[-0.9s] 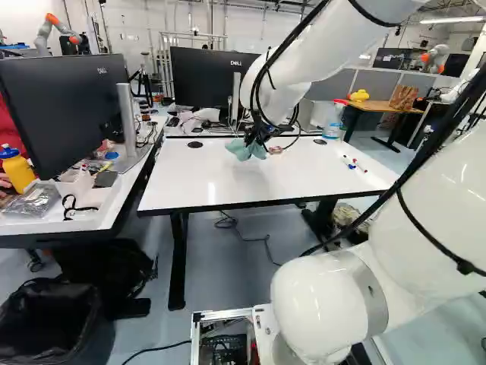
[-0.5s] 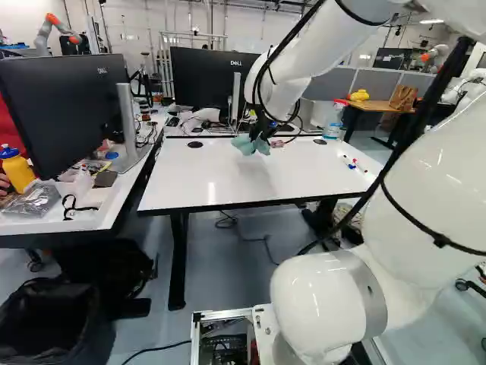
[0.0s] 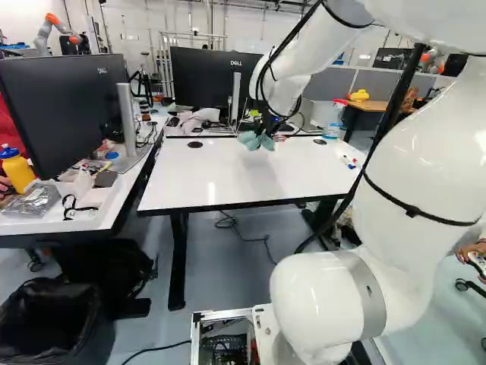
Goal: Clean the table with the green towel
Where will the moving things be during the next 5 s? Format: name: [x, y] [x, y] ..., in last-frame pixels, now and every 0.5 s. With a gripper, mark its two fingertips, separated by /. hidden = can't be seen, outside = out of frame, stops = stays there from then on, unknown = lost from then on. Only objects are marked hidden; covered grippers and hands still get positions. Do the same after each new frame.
green towel: [256, 141] [261, 137] [263, 133] [263, 129] [262, 125] [263, 143] stops
robot's right gripper: [258, 139]/[263, 139] [263, 135]/[267, 136] [265, 131]/[270, 132] [265, 128]/[269, 128] [263, 125]/[267, 125] [257, 123]/[274, 125] [254, 122]/[278, 125] [256, 125]/[281, 128] [256, 129]/[283, 132] [254, 133]/[282, 136] [250, 137]/[280, 140]

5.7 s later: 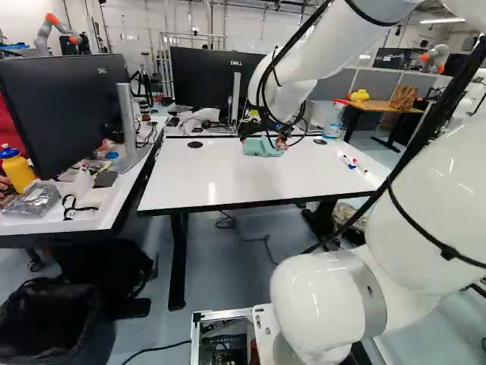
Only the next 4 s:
robot's right gripper: [244, 142]/[275, 144] [243, 143]/[274, 144] [243, 144]/[274, 145] [244, 147]/[275, 148] [245, 152]/[276, 152] [246, 157]/[278, 158] [248, 162]/[280, 162] [249, 165]/[281, 165] [249, 167]/[282, 166]

